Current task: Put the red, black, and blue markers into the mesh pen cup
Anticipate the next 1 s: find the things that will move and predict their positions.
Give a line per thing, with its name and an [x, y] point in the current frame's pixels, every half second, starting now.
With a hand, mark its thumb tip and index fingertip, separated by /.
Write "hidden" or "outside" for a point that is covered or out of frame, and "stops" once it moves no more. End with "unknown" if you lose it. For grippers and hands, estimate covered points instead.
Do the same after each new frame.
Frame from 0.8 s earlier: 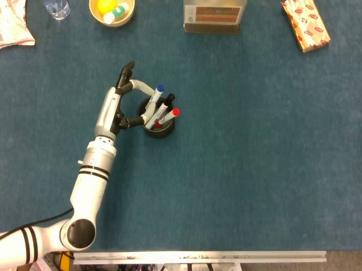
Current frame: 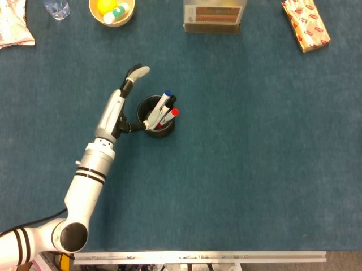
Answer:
five-fingered robot hand: [160, 113]/[149, 69] [125, 104]/[128, 85] [62, 114]/[65, 100]

